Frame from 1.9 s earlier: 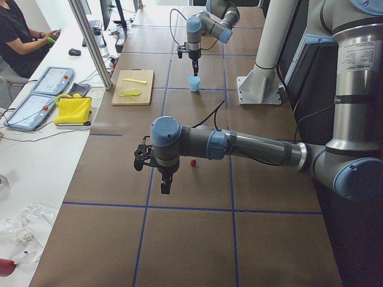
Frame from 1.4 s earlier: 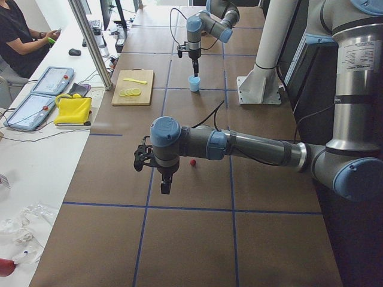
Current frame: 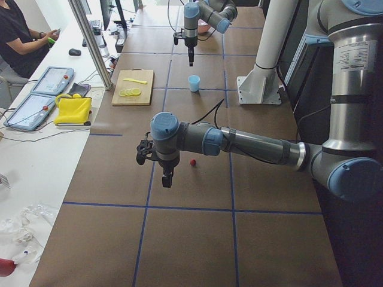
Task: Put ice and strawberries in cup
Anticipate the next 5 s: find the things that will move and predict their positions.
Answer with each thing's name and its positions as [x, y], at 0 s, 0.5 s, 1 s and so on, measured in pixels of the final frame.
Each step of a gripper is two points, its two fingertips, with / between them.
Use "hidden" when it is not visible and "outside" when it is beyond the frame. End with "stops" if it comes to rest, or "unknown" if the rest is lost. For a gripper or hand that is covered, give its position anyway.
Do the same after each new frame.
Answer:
left gripper: [167, 187]/[168, 183] [175, 178]/[176, 175] [184, 170]/[185, 167] [190, 167]/[191, 164] [192, 168]/[193, 165] [192, 168]/[193, 165] [193, 168]/[194, 165] [194, 168]/[194, 165] [194, 167]/[194, 165] [194, 163]/[194, 162] [193, 142]/[194, 140]
right gripper: [191, 66]/[191, 64] [188, 48]/[188, 47] [185, 30]/[185, 29] [183, 20]/[183, 18] stops

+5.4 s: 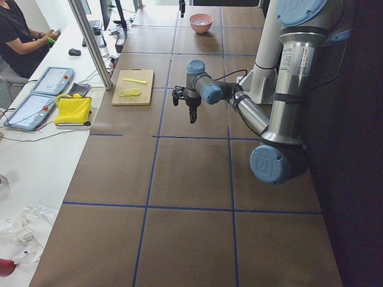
left gripper: [193, 123]/[193, 122] [194, 97]/[195, 96] [195, 80]/[196, 79] [195, 78]/[196, 77] [195, 79]/[195, 77] [193, 81]/[193, 80] [191, 84]/[192, 82] [183, 100]/[184, 98] [172, 127]/[174, 125] [159, 163]/[163, 161] [146, 199]/[153, 197]
right gripper: [183, 17]/[183, 16] [182, 11]/[183, 10] [182, 7]/[183, 6] outside outside outside [184, 6]/[184, 5] outside outside outside outside

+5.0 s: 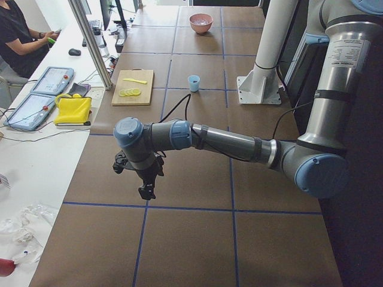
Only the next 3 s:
left gripper: [146, 199]/[153, 197] [151, 212]/[156, 208] [154, 222]/[158, 218] [152, 230]/[155, 226] [151, 227]/[154, 223] [150, 223]/[154, 220] [150, 221]/[153, 218]

